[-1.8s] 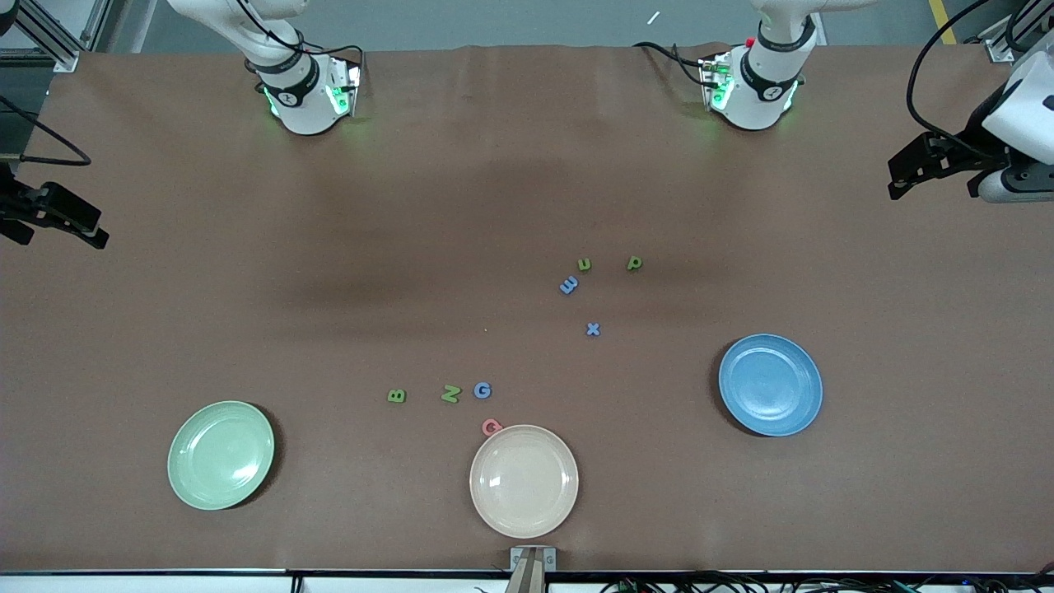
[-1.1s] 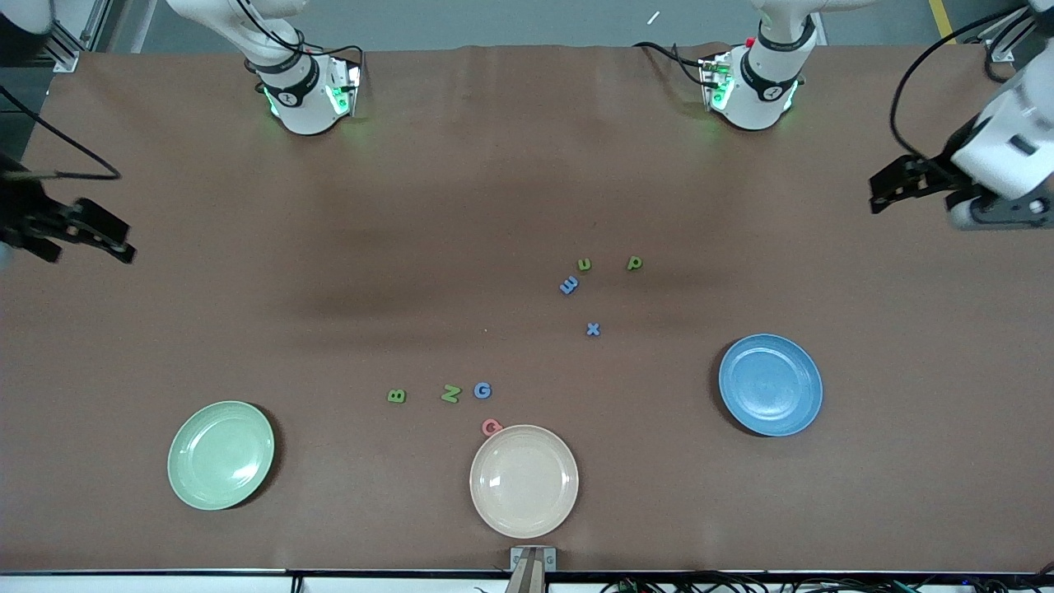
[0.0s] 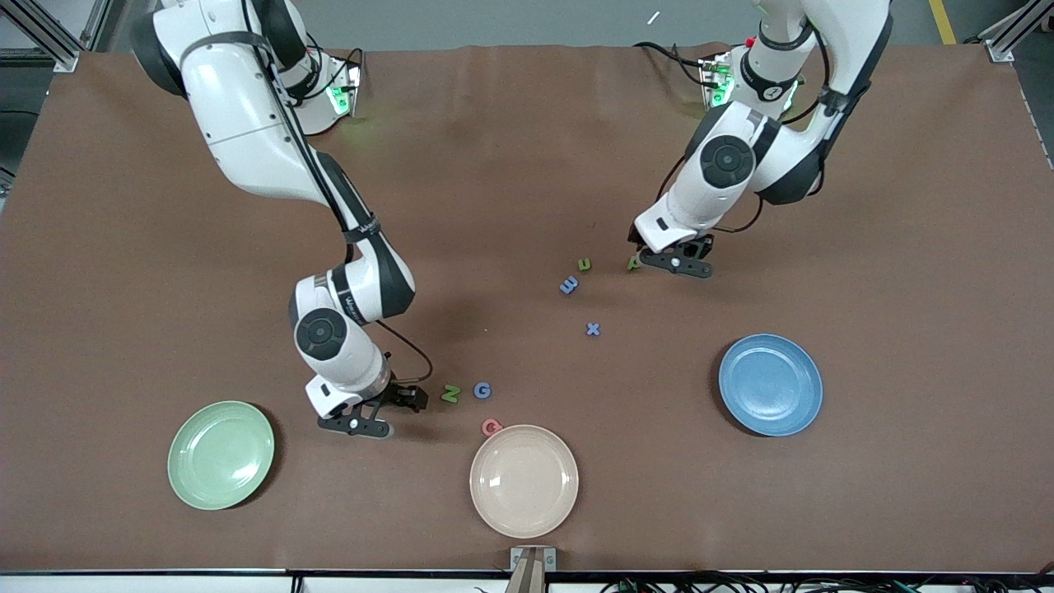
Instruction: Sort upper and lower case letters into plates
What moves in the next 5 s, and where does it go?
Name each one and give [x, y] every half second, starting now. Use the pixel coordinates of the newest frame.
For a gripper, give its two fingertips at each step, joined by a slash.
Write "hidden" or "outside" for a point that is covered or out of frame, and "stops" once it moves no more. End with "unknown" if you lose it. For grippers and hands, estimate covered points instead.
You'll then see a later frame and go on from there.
green letter p: [634, 264] hidden hidden hidden hidden hidden hidden [767, 366] stops
robot's left gripper: [639, 248]/[678, 258] [631, 249]/[659, 259] [618, 252]/[642, 261] [620, 260]/[640, 268] [653, 282]/[665, 284] [763, 339]/[777, 337] [759, 367]/[783, 364] [660, 330]/[704, 323] [576, 274]/[614, 261] [571, 266]/[603, 253] [569, 266]/[592, 257]
robot's right gripper: [374, 402]/[416, 408] [384, 406]/[425, 412] [379, 396]/[418, 400] [386, 399]/[402, 401] [303, 430]/[321, 429] [205, 464]/[240, 454] [277, 445]/[325, 446] [391, 407]/[434, 416] [421, 393]/[458, 400] [435, 387]/[463, 394] [440, 391]/[456, 394]

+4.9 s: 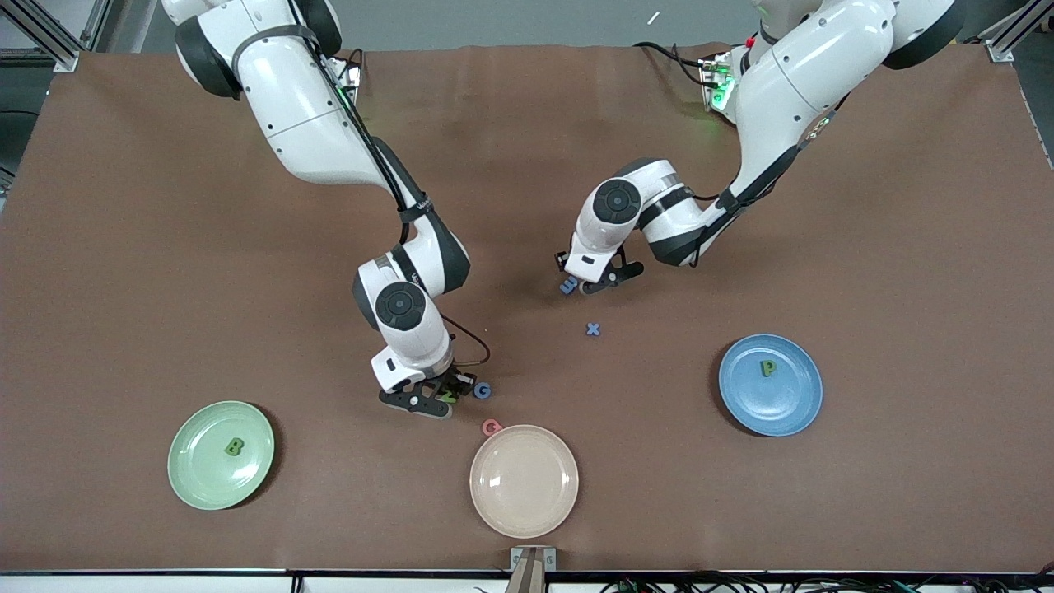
green letter N: [448, 395] [374, 419] hidden hidden hidden [255, 443] [255, 443] [255, 443] [255, 443] [255, 443] hidden
blue letter x: [593, 329] [593, 329] [593, 329] [593, 329] [593, 329] [593, 329] hidden hidden hidden hidden [754, 369]
robot's left gripper: [568, 266]/[595, 255] [584, 272]/[594, 268] [663, 329]/[674, 322] [768, 368]/[783, 361] [699, 360]/[738, 342] [590, 323]/[627, 311] [581, 326]/[606, 325] [591, 329]/[602, 329] [694, 369]/[705, 366] [757, 371]/[772, 365] [710, 362]/[750, 346]
robot's right gripper: [440, 390]/[457, 394] [399, 404]/[415, 407] [262, 437]/[281, 435] [216, 449]/[247, 444] [273, 437]/[321, 438] [409, 404]/[455, 409] [453, 394]/[497, 394] [466, 389]/[502, 387] [472, 392]/[489, 391] [447, 411]/[463, 410] [315, 461]/[333, 456]

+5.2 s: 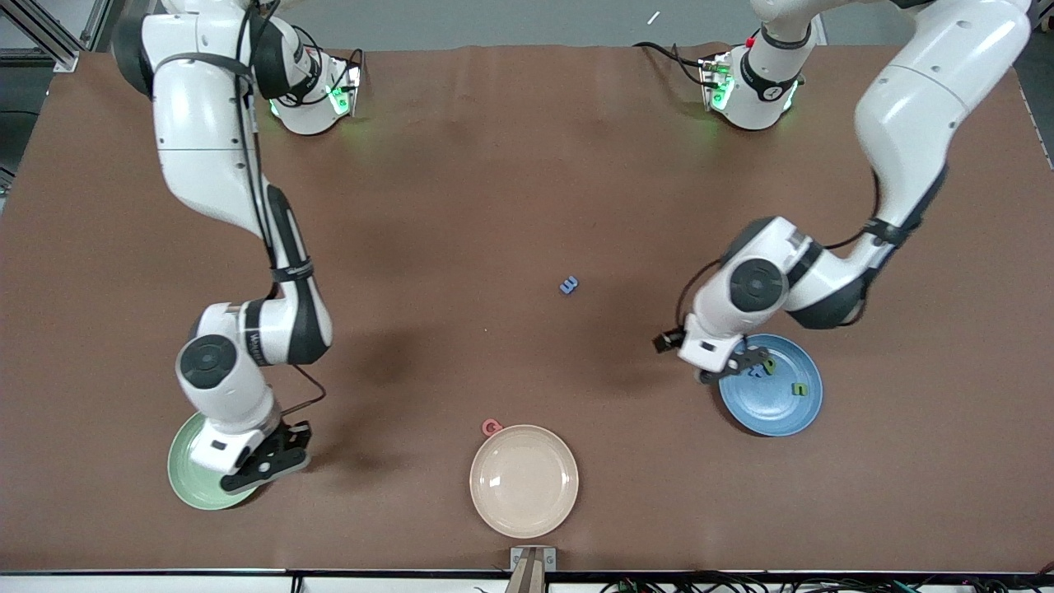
blue letter m: [568, 285] [568, 285] hidden hidden hidden hidden hidden hidden hidden hidden [764, 389]
robot's left gripper: [668, 347]/[708, 331] [585, 301]/[621, 280] [562, 289]/[592, 266] [563, 296]/[588, 274] [560, 297]/[581, 278] [561, 293]/[573, 282] [606, 325]/[618, 312] [683, 374]/[697, 361] [750, 389]/[766, 377] [761, 393]/[793, 369] [772, 392]/[815, 365]
robot's right gripper: [274, 468]/[292, 461] [224, 468]/[247, 458] [287, 473]/[332, 449] [393, 459]/[438, 438] [454, 442]/[497, 421] [460, 440]/[501, 420] [467, 437]/[508, 417] [474, 437]/[514, 417] [484, 441]/[506, 430] [494, 440]/[495, 440] [474, 454]/[482, 451]

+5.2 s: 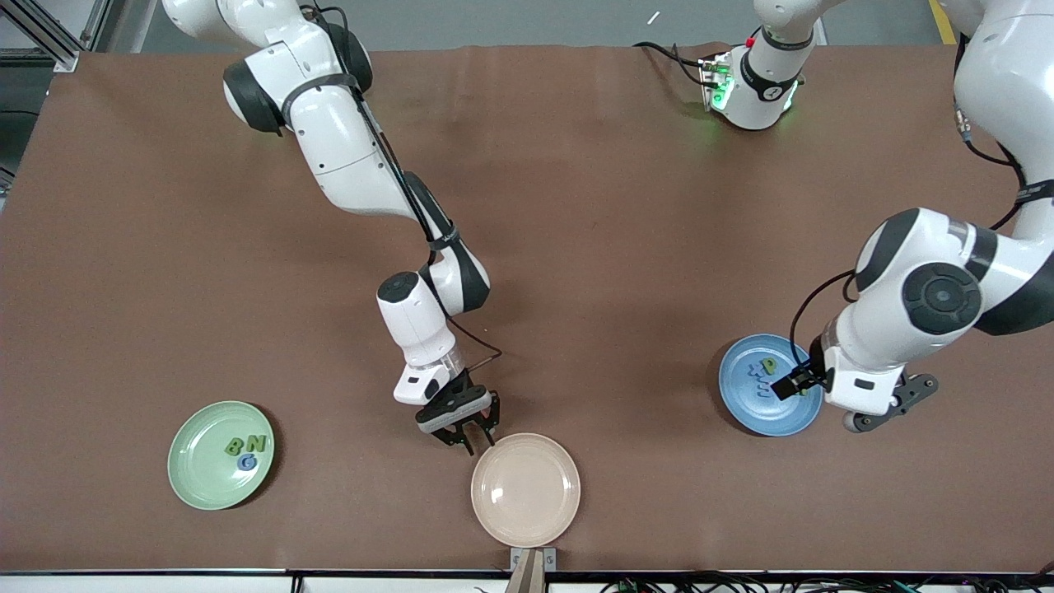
red round letter: hidden [481, 418] [479, 419] [473, 421] [469, 417] hidden hidden hidden hidden hidden [196, 453]
robot's left gripper: [784, 390]/[828, 363] [786, 381]/[830, 355] [764, 373]/[807, 348] [761, 362]/[805, 338] [825, 333]/[873, 308] [854, 313]/[911, 290] [861, 313]/[921, 293] [870, 310]/[933, 289] [881, 284]/[942, 259] [932, 221]/[1002, 205] [918, 197]/[989, 183]
robot's right gripper: [473, 453]/[492, 444] [473, 440]/[505, 426] [465, 432]/[499, 418] [475, 430]/[487, 425] [466, 419]/[495, 407] [453, 412]/[484, 401] [464, 415]/[482, 410] [440, 409]/[457, 405] [271, 444]/[290, 436] [194, 452]/[227, 439] [150, 451]/[206, 436]

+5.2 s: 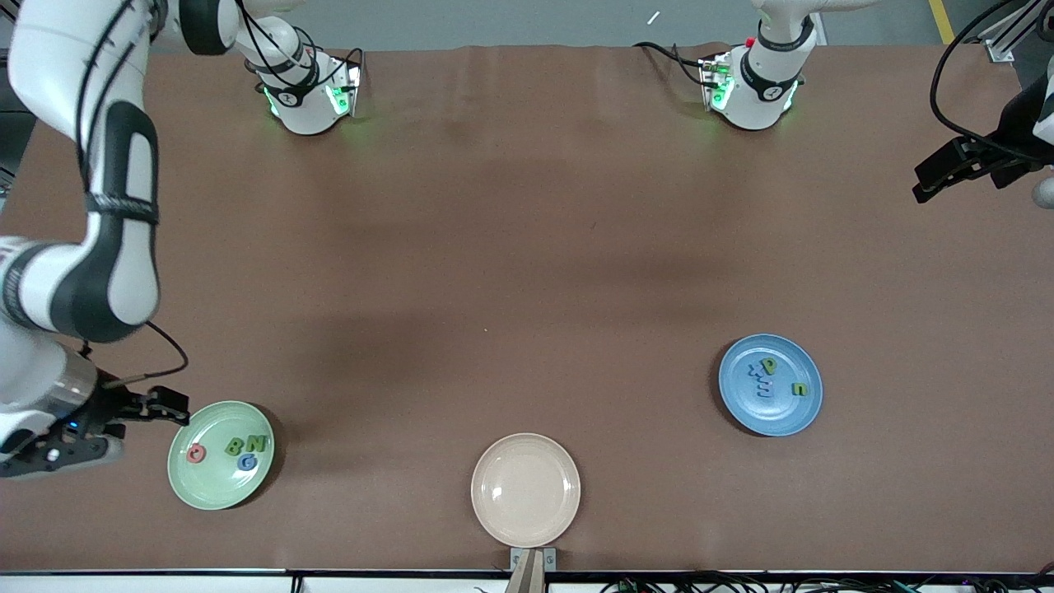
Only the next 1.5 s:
robot's right gripper: [126, 433]/[185, 421] [73, 366]/[136, 367] [38, 306]/[107, 309] [30, 240]/[100, 244]

